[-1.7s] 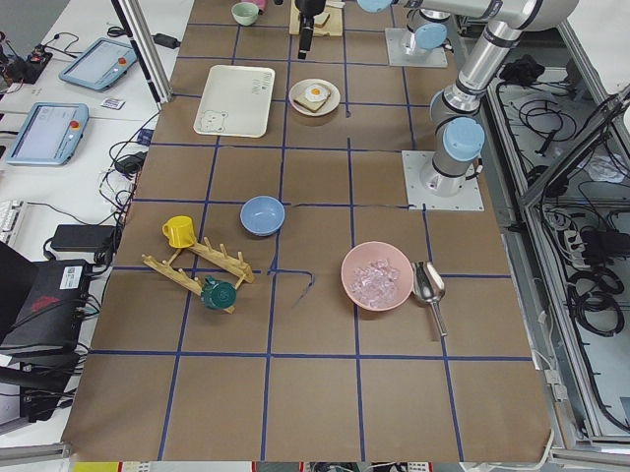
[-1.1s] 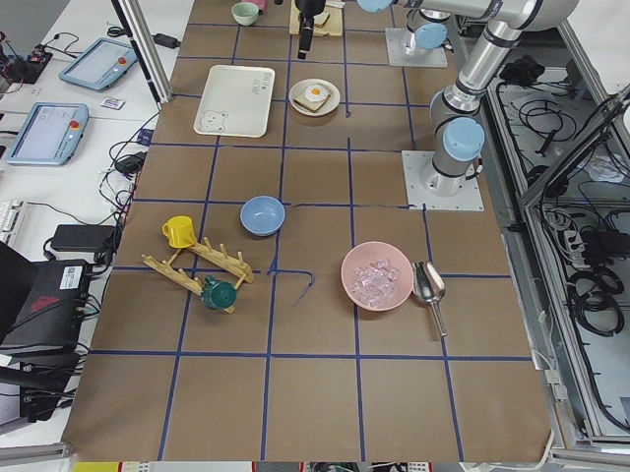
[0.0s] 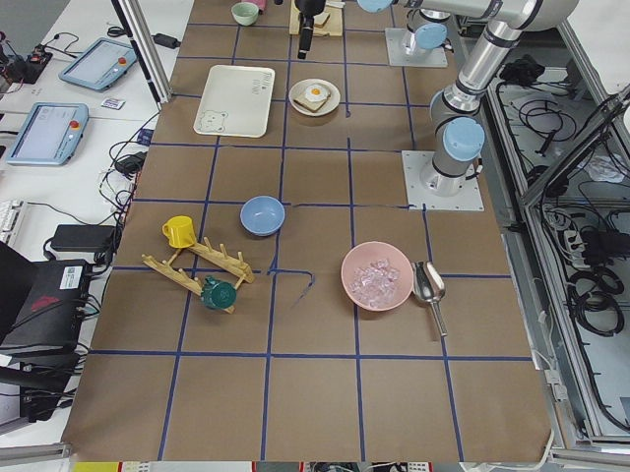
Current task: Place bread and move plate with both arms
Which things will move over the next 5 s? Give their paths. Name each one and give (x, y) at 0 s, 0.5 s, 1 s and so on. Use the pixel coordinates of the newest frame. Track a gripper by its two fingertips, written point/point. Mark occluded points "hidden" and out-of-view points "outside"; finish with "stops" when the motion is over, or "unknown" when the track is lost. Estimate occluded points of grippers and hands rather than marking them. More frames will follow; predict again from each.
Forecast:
robot's right gripper: outside outside outside outside outside outside outside (301, 5)/outside (299, 13)/(305, 1) (301, 17)/(305, 8) (299, 20)/(303, 12)

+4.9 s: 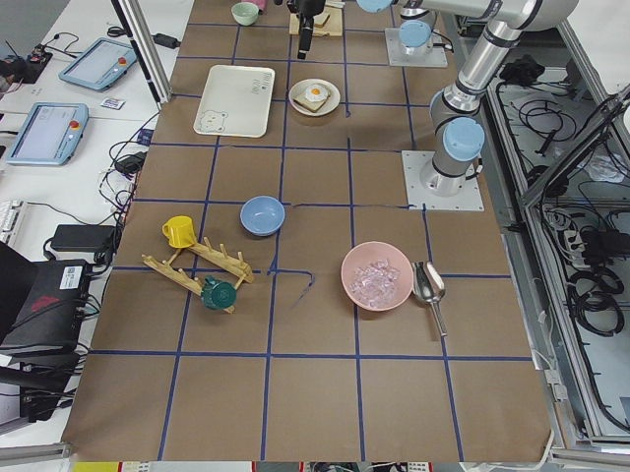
plain bread slice: (319, 19) (319, 19) (319, 19) (319, 18) (318, 16) (320, 12) (325, 5) (329, 4) (325, 26) (320, 49) (318, 62)
robot's right gripper: (299, 20)/(304, 11) (300, 24)/(303, 15) (301, 26)/(304, 19) (303, 26)/(306, 20) (304, 24)/(305, 23) (307, 18)/(308, 17) (309, 7)/(309, 7) outside (311, 21)/(311, 21) (315, 45)/(315, 45) (313, 61)/(314, 60)

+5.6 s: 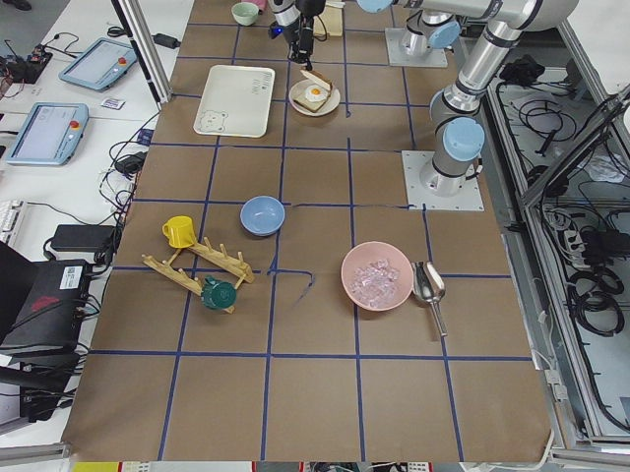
plain bread slice: (316, 79) (313, 86) (310, 90) stops
robot's left gripper: (301, 60)/(302, 39) (301, 60)/(302, 39) (301, 60)/(302, 39) (305, 76)/(305, 55) (310, 98)/(308, 79) (306, 109)/(302, 91) (314, 122)/(308, 106) (322, 125)/(316, 109) (323, 125)/(319, 114) (320, 120)/(318, 114) (318, 118)/(318, 116)
robot's right gripper: (311, 71)/(311, 71) (301, 79)/(301, 78) (290, 79)/(300, 72) (283, 52)/(292, 40) (291, 15)/(294, 1) outside outside stops

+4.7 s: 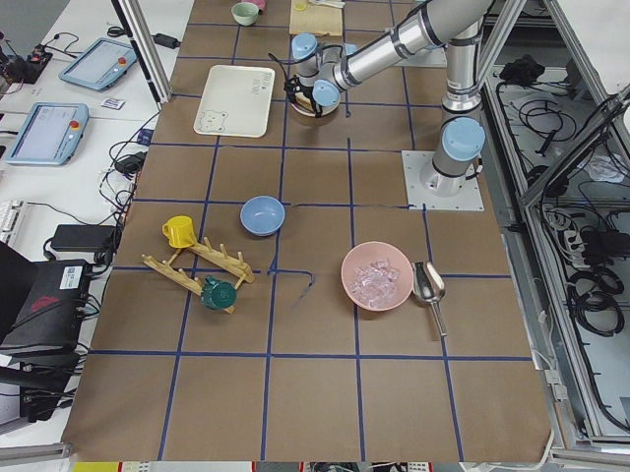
plain bread slice: (310, 90) (307, 88) (303, 85) (293, 81) (277, 74) (259, 77) (240, 84) (230, 88) (228, 91) stops
round cream plate: (314, 97) (311, 94) (308, 91) (299, 86) (282, 79) (265, 82) (246, 88) (236, 93) (234, 96) stops
bread slice with fried egg: (313, 97) (310, 94) (306, 91) (296, 87) (280, 80) (262, 83) (243, 89) (233, 93) (231, 96) stops
robot's left gripper: (319, 120)/(317, 114) (318, 118)/(317, 116) (315, 112)/(315, 111) (309, 101)/(309, 101) (290, 95)/(289, 94) (262, 97)/(262, 96) (242, 103)/(242, 102) (236, 114)/(236, 113) (236, 119)/(235, 113) (240, 116)/(236, 95) (258, 85)/(254, 62)

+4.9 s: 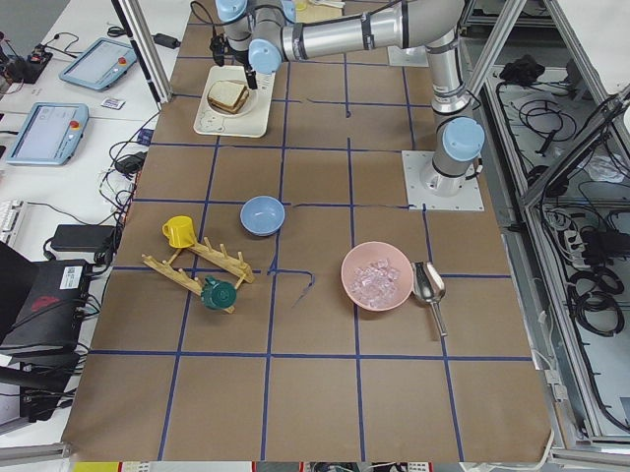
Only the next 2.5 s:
robot's left gripper: (255, 89)/(251, 66) (283, 61)/(278, 38) (302, 58)/(298, 36) (299, 61)/(302, 42) (286, 61)/(289, 43) (284, 61)/(284, 42)

